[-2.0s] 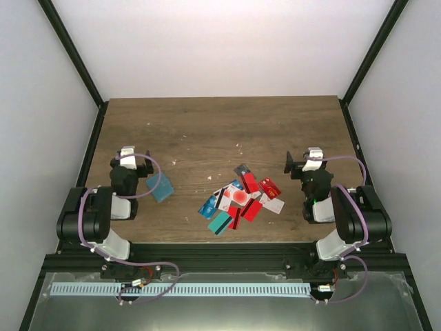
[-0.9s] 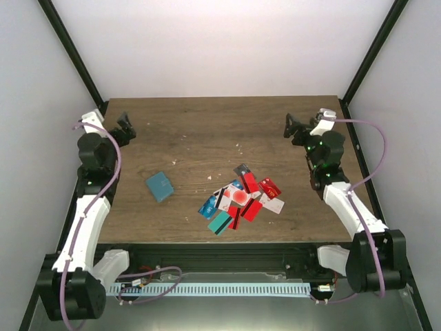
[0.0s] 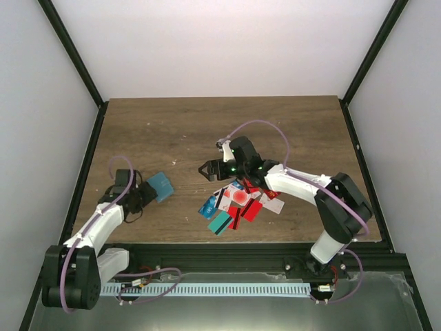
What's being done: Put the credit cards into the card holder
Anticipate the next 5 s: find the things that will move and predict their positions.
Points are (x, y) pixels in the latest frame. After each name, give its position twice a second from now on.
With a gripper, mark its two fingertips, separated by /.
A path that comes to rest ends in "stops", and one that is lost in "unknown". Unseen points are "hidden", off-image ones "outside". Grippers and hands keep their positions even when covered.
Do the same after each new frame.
blue card holder: (160, 187) (161, 186) (163, 184) (162, 184) (162, 183) (161, 182) (181, 161) (212, 146) (216, 144) (214, 149) (210, 153)
robot's left gripper: (145, 199)/(155, 190) (156, 194)/(157, 193) (163, 181)/(164, 181) (147, 187)/(155, 182) (150, 192)/(153, 190) (153, 191)/(155, 190) (148, 183)/(160, 176) (162, 161)/(174, 154) (192, 155)/(204, 151) (196, 155)/(208, 148) (202, 152)/(207, 148)
robot's right gripper: (199, 170)/(216, 167) (197, 172)/(213, 168) (190, 175)/(202, 177) (175, 177)/(188, 179) (166, 183)/(177, 186) (170, 187)/(172, 188) (180, 175)/(181, 175) (219, 158)/(221, 157) (228, 158)/(230, 156) (225, 160)/(227, 159) (219, 160)/(220, 158)

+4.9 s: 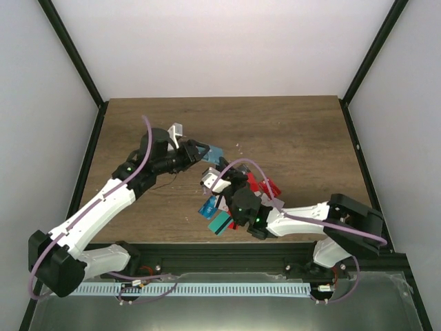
blue card holder: (211, 154) (207, 153) (214, 163) (222, 176) (225, 179) (226, 172) (228, 164) (229, 157) (230, 156) (236, 149) (234, 153)
robot's left gripper: (200, 154)/(209, 148) (199, 147)/(201, 146) (210, 159)/(211, 159) (221, 173)/(221, 174) (222, 169)/(227, 178) (191, 150)/(213, 154) (202, 161)/(223, 162) (210, 158)/(230, 159) (211, 157)/(228, 158) (173, 163)/(190, 161) (195, 159)/(210, 159)
robot's right gripper: (219, 160)/(221, 158) (210, 170)/(232, 151) (233, 156)/(248, 145) (237, 180)/(236, 174) (233, 185)/(232, 184) (233, 170)/(234, 170) (232, 162)/(234, 162) (232, 163)/(234, 162) (232, 163)/(234, 162) (240, 155)/(242, 155) (237, 159)/(238, 159)

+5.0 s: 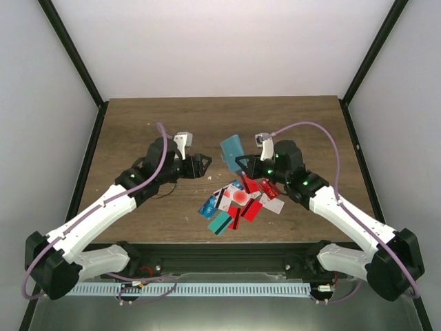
blue card holder: (234, 153) (232, 154) (227, 157) (211, 169) (192, 188) (192, 191) (189, 191) (184, 189) (179, 188) (180, 188) (183, 188)
robot's left gripper: (197, 160)/(211, 160) (214, 161)/(225, 162) (219, 158)/(220, 158) (196, 174)/(197, 174) (183, 179)/(183, 179) (183, 179)/(183, 179) (182, 179)/(182, 179) (171, 184)/(171, 183) (159, 194)/(159, 193) stops
robot's right gripper: (236, 159)/(238, 159) (235, 161)/(236, 161) (233, 162)/(235, 161) (213, 175)/(214, 175) (200, 189)/(211, 190) (197, 187)/(207, 187) (194, 188)/(202, 189) (191, 188)/(198, 191) (187, 186)/(194, 188) (188, 180)/(198, 180) (180, 178)/(188, 177)

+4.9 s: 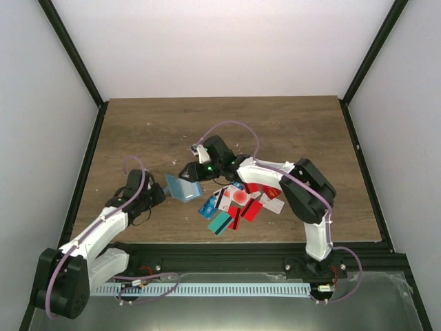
robot's left gripper: (161, 193)/(161, 192) (161, 193)/(162, 193) (161, 194)/(161, 193) (161, 196)/(161, 195) (162, 198)/(162, 198) (160, 199)/(164, 197) (154, 177)/(165, 171) (177, 183)/(184, 180) (179, 187)/(187, 184) (183, 181)/(193, 179) (206, 197)/(216, 198)
robot's right gripper: (180, 176)/(189, 175) (182, 183)/(191, 183) (181, 182)/(192, 182) (178, 186)/(186, 187) (170, 192)/(177, 192) (175, 197)/(177, 197) (176, 196)/(178, 196) (182, 195)/(185, 195) (188, 188)/(193, 187) (218, 197)/(227, 196) (230, 205)/(240, 204)

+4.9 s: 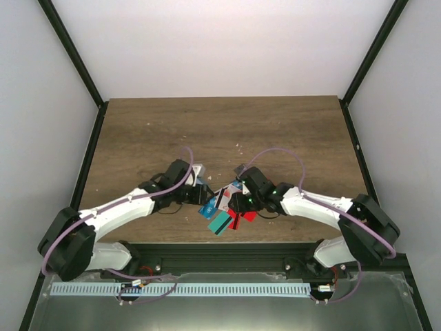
teal card with black stripe: (220, 223) (221, 224) (229, 226) (229, 228) (233, 230) (238, 232) (242, 232) (245, 232) (246, 231) (244, 226) (229, 195)
red card with black stripe: (234, 217) (234, 217) (234, 217) (234, 217) (236, 218) hidden hidden hidden hidden (245, 221) (245, 221)
robot's left gripper: (203, 194)/(214, 195) (217, 217)/(227, 221) (223, 222)/(233, 226) (220, 217)/(230, 220) (228, 216)/(237, 221) (230, 223)/(239, 227) (234, 224)/(242, 228) (238, 226)/(246, 230) (240, 226)/(248, 231) (227, 221)/(235, 224) (194, 184)/(203, 184)
robot's right gripper: (229, 204)/(238, 204) (243, 214)/(252, 214) (242, 239)/(251, 241) (241, 240)/(250, 242) (241, 241)/(250, 243) (242, 247)/(251, 250) (241, 245)/(250, 249) (242, 242)/(249, 246) (244, 240)/(247, 241) (243, 235)/(244, 235) (231, 204)/(231, 204)

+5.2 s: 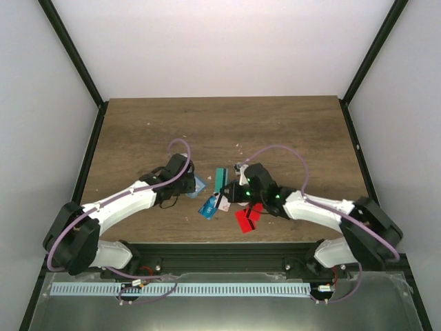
blue card holder: (189, 184) (187, 186) (185, 189) (182, 190) (193, 191) (195, 191) (195, 192) (196, 192) stops
teal card with black stripe: (221, 180) (203, 170) (196, 176) (188, 180) (193, 184) (192, 185) (191, 188) (195, 185) (197, 186) (198, 184) (198, 183)
robot's left gripper: (185, 181)/(194, 181) (177, 188)/(185, 187) (175, 192)/(183, 191) (170, 188)/(174, 187) (186, 186)/(187, 186) (184, 181)/(190, 181) (195, 183)/(199, 182) (193, 184)/(197, 182) (190, 187)/(197, 184) (194, 184)/(198, 182) (196, 180)/(197, 180)
robot's right gripper: (221, 190)/(222, 190) (205, 178)/(206, 178) (198, 185)/(199, 185) (191, 189)/(191, 189) (195, 193)/(195, 193) (195, 193)/(195, 193) (195, 194)/(195, 194) (199, 192)/(200, 192) (202, 194)/(202, 194) stops

